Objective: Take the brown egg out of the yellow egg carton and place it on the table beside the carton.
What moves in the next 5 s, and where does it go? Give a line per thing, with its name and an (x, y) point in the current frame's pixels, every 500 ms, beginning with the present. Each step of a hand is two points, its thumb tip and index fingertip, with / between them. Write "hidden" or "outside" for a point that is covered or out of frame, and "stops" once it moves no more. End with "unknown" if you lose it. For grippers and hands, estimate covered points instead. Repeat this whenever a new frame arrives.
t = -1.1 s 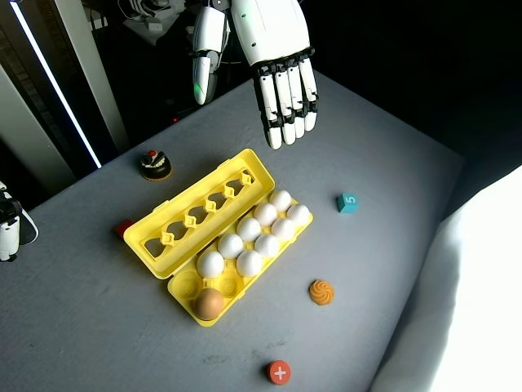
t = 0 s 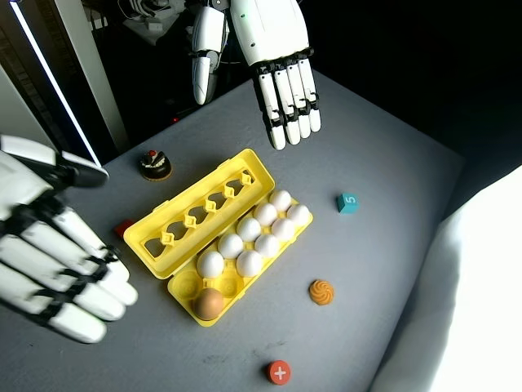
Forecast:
left white robot hand: (104, 176)/(125, 276) (135, 265)/(179, 320) (160, 291)/(212, 330) (183, 294)/(232, 320) (193, 295)/(229, 317) (189, 306)/(220, 323) (177, 329)/(209, 348) (165, 349)/(198, 369) (157, 359)/(188, 378) (170, 347)/(202, 365) (165, 343)/(214, 367)

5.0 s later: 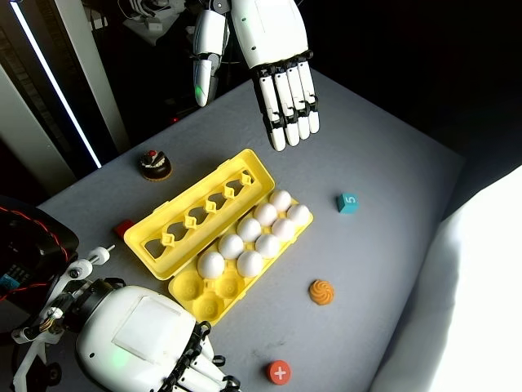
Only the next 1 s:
left white robot hand: (165, 343)/(214, 367) (124, 319)/(171, 362) (83, 295)/(128, 357)

